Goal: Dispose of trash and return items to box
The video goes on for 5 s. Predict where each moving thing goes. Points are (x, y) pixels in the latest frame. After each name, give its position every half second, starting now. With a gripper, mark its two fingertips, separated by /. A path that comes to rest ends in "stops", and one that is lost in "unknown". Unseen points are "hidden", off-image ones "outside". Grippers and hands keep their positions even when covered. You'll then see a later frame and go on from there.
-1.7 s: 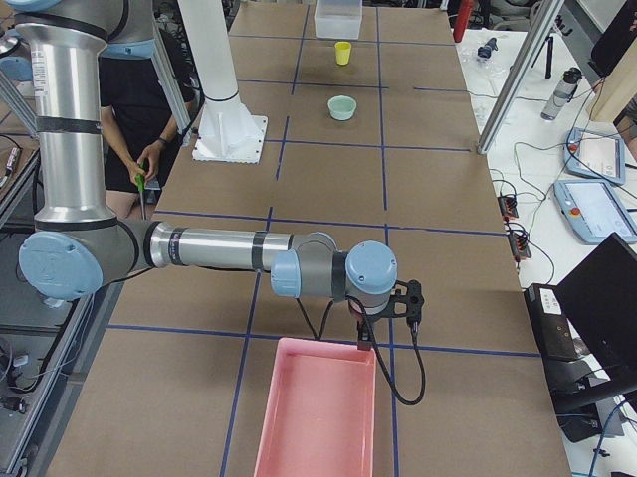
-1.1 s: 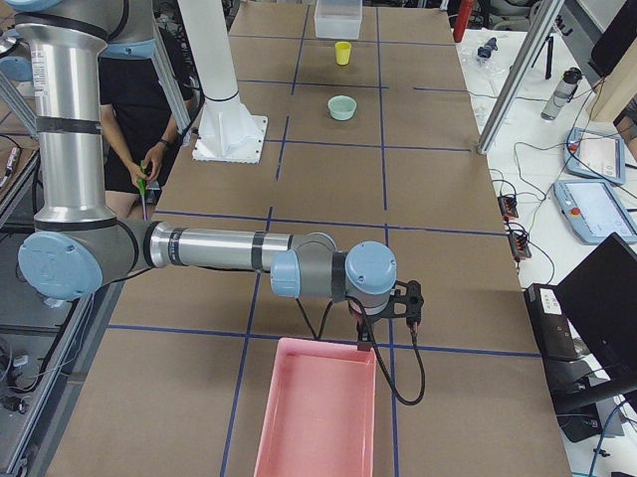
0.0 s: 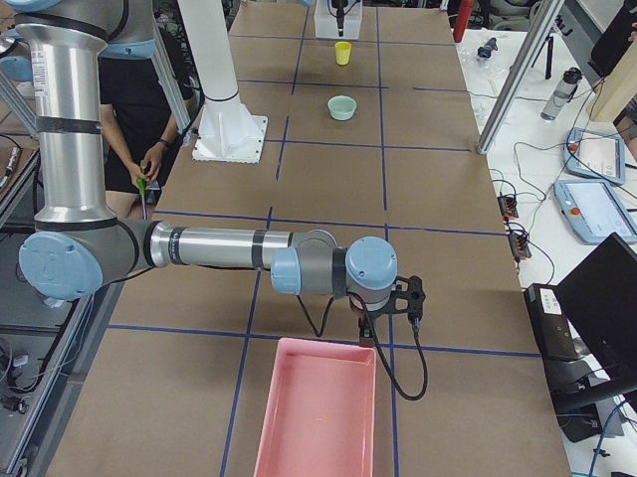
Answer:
yellow cup: (342, 53) (342, 53) (342, 53) (342, 53) (343, 50) (344, 47) (346, 44) (346, 41) (357, 27) (366, 14) (373, 3)
robot's left gripper: (340, 34)/(340, 40) (342, 39)/(342, 46) (342, 43)/(341, 50) (341, 46)/(340, 52) (342, 50)/(342, 52) (343, 49)/(343, 49) (345, 42)/(345, 42) (346, 40)/(346, 40) (355, 26)/(355, 26) (369, 6)/(369, 6) outside
robot's right gripper: (368, 300)/(366, 337) (368, 300)/(366, 337) (368, 299)/(366, 336) (368, 299)/(366, 336) (368, 299)/(366, 336) (368, 299)/(367, 336) (369, 279)/(371, 314) (360, 267)/(360, 300) (346, 262)/(346, 291) (332, 252)/(331, 279) (320, 253)/(319, 277)

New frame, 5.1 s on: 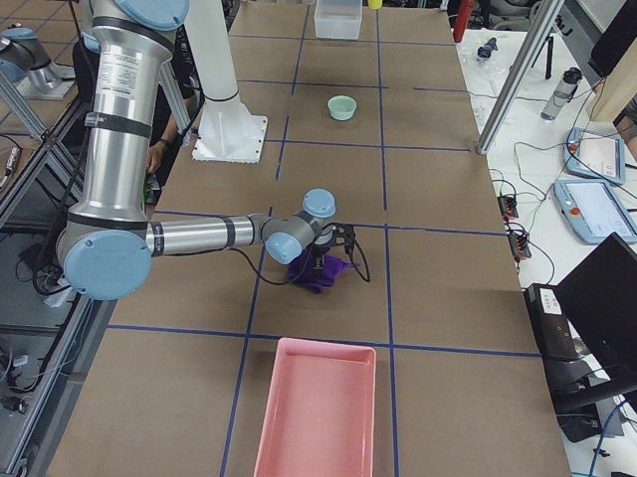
yellow cup: (374, 1) hidden hidden hidden hidden (337, 8) (334, 16) (333, 19) stops
purple cloth: (317, 271) (318, 266) (320, 260) (323, 256) (331, 256) (336, 261) (336, 274) (337, 277) (337, 279) (334, 295) (334, 331)
robot's left gripper: outside outside outside outside (339, 0)/(339, 1) (336, 8)/(336, 9) (334, 16)/(334, 16) (334, 17)/(333, 18) (344, 7)/(340, 15) outside/(351, 0) outside/(361, 2)
robot's right gripper: (318, 253)/(318, 277) (313, 262)/(313, 275) (312, 262)/(312, 265) (323, 246)/(322, 250) (333, 244)/(333, 248) (337, 253)/(336, 257) (337, 267)/(337, 271) (337, 270)/(337, 274) (337, 271)/(337, 275) (335, 281)/(336, 285) (330, 327)/(331, 332)

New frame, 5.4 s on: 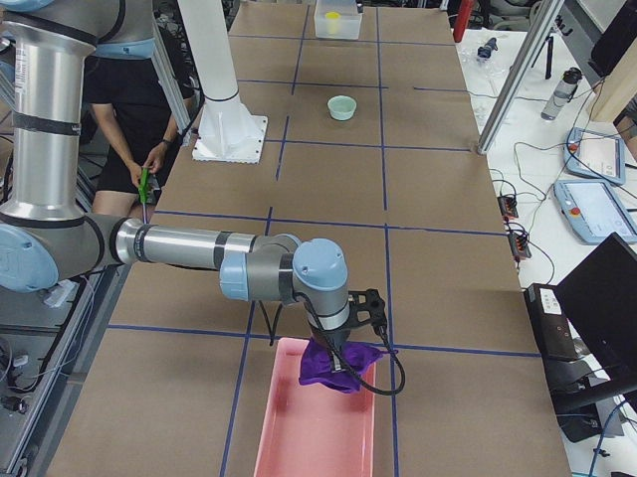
pale green bowl: (341, 107) (341, 107) (341, 107) (341, 107) (341, 107) (341, 107) (341, 107) (344, 102) (352, 88) (361, 66) (371, 42)
purple cloth: (335, 366) (338, 401) (337, 408) (336, 411) stops
robot's left gripper: (359, 13)/(359, 18) (354, 28)/(354, 31) (348, 48)/(350, 51) (340, 71)/(343, 76) (337, 87)/(341, 97) (336, 94)/(340, 103) (336, 99)/(340, 108) (338, 105)/(339, 107) (343, 90)/(343, 90) (362, 63)/(363, 63) (371, 40)/(371, 40)
robot's right gripper: (337, 360)/(337, 364) (338, 393)/(340, 401) (345, 362)/(347, 394) (357, 329)/(358, 368) (358, 324)/(358, 363) (362, 295)/(359, 331) (357, 277)/(352, 312) (356, 277)/(351, 311) (356, 278)/(351, 313) (354, 283)/(350, 318) (350, 295)/(346, 330)

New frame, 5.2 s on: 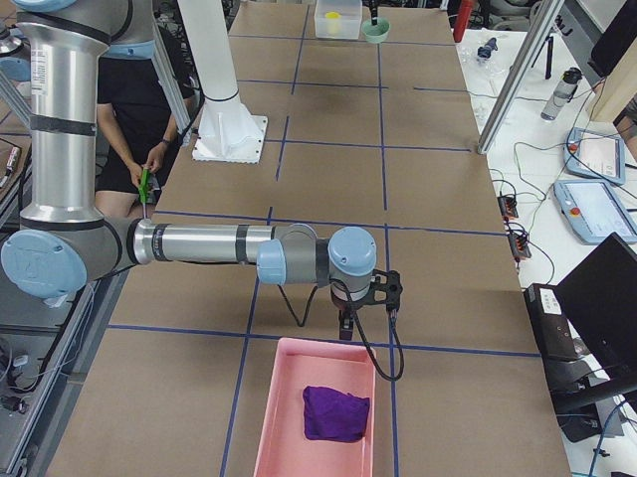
pale green bowl: (375, 30) (367, 21) (358, 12) (350, 2) (345, 5) (340, 9) stops
robot's left gripper: (373, 28)/(373, 28) (375, 4)/(375, 4) outside outside outside outside outside outside outside stops

